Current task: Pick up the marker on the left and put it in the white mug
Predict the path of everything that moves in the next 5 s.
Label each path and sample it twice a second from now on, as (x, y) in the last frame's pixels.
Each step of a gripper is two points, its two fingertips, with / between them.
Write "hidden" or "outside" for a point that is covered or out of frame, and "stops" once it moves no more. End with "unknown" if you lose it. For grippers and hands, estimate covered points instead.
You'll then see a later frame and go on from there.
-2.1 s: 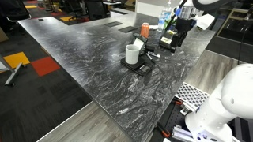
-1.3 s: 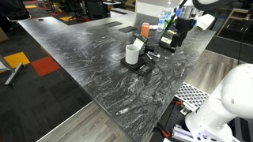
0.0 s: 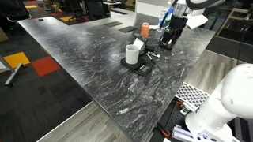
black pouch with white label: (138, 43) (138, 43) (138, 43) (138, 43) (137, 42) (135, 41) (133, 40) stops
gripper: (172, 43)/(165, 48) (163, 45)/(153, 47) (158, 48)/(148, 49) (156, 52)/(146, 52) (154, 53)/(144, 53) (153, 53)/(142, 53) (148, 48)/(138, 48) (149, 50)/(139, 51) (155, 46)/(144, 47) (157, 49)/(147, 50) (155, 55)/(145, 56)

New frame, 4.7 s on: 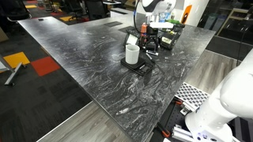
gray marker with black cap: (151, 58) (151, 58) (151, 58) (151, 58) (151, 58) (151, 56) (146, 49) (140, 41) (136, 36) (133, 39) (130, 43)
gripper: (156, 51)/(146, 52) (155, 56)/(145, 57) (153, 56)/(145, 57) (152, 57)/(149, 57) (151, 57)/(150, 57) (151, 54)/(149, 54) (147, 47)/(145, 47) (138, 37)/(137, 37) (135, 32)/(134, 32) (130, 34)/(129, 34) (129, 35)/(128, 36)

